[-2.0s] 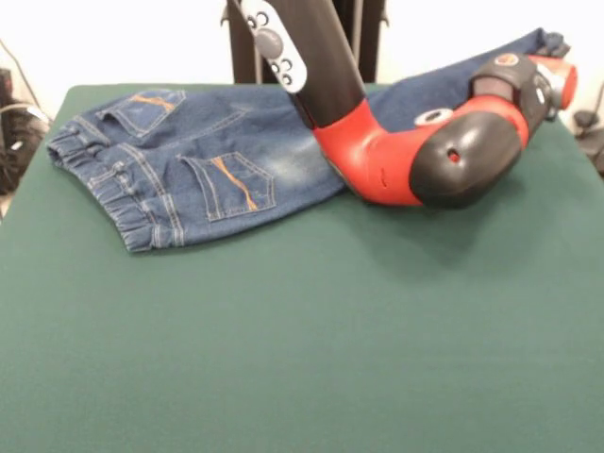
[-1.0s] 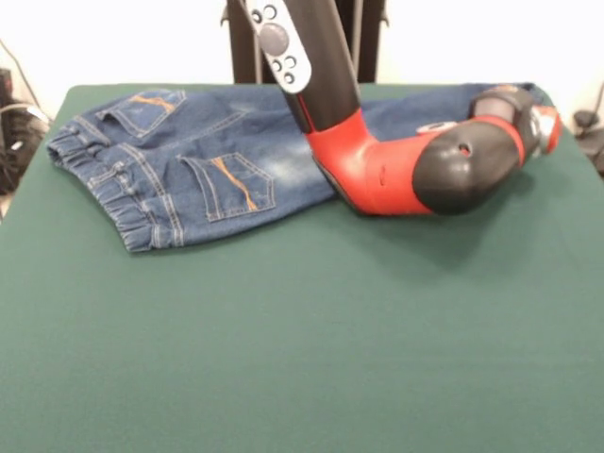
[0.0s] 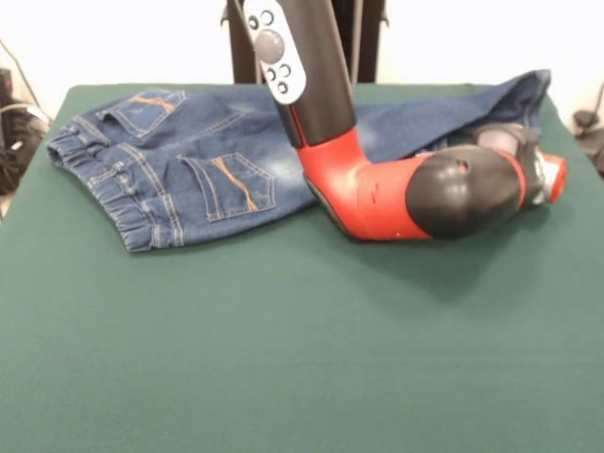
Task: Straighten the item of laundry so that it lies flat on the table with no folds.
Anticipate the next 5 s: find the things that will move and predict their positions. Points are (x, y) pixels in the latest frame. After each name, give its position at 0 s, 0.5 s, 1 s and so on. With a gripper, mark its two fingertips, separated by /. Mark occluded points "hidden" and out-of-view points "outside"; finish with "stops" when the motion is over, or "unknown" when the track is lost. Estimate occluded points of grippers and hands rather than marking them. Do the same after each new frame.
gripper: (564, 169)/(533, 162) (562, 176)/(532, 164) (562, 178)/(531, 168) (562, 179)/(530, 170) (562, 180)/(530, 170) (562, 181)/(530, 171) (562, 181)/(531, 171) (562, 180)/(530, 170) (562, 179)/(530, 170) (561, 178)/(529, 170) (541, 177)/(509, 169)

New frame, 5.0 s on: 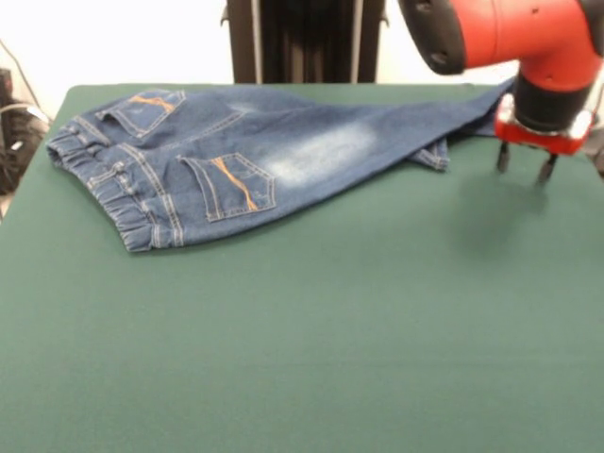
gripper: (541, 177)/(509, 169) (491, 148)/(460, 138) (481, 109)/(449, 99) (460, 86)/(431, 74) (434, 91)/(410, 79) (409, 101)/(386, 90) (409, 101)/(385, 93) (387, 95)/(362, 86) (348, 60)/(322, 47) (322, 51)/(297, 37) (289, 90)/(266, 75)

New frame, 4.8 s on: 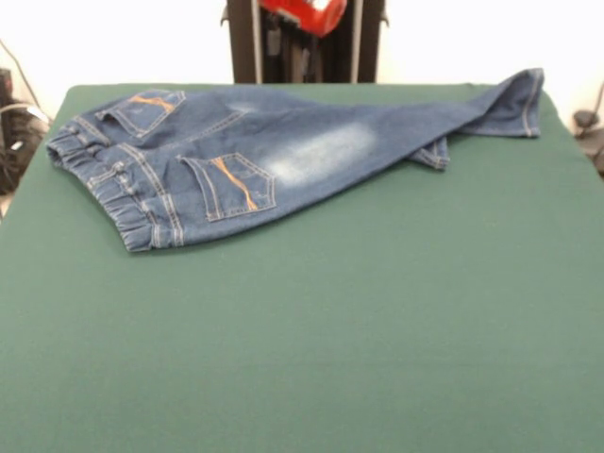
gripper: (304, 72)/(279, 58) (278, 107)/(258, 91) (268, 121)/(249, 106) (246, 132)/(229, 118) (246, 131)/(228, 117) (241, 131)/(223, 117) (236, 130)/(217, 115) (225, 92)/(207, 76) (211, 95)/(192, 78) (188, 158)/(169, 143) (187, 173)/(168, 158)

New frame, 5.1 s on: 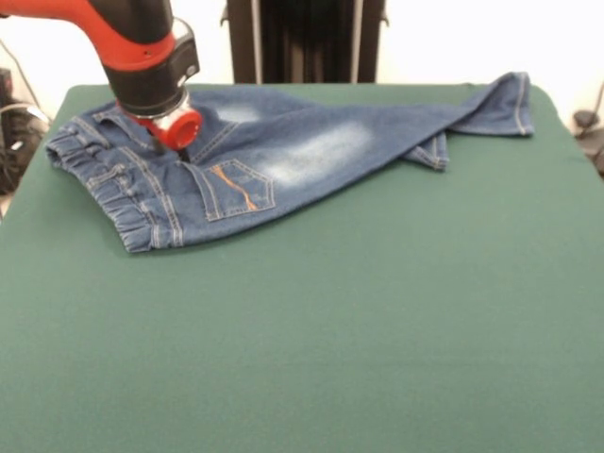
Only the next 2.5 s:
gripper: (187, 174)/(168, 158) (186, 174)/(165, 159) (186, 175)/(165, 160) (185, 176)/(163, 160) (181, 177)/(154, 162) (175, 180)/(146, 165)

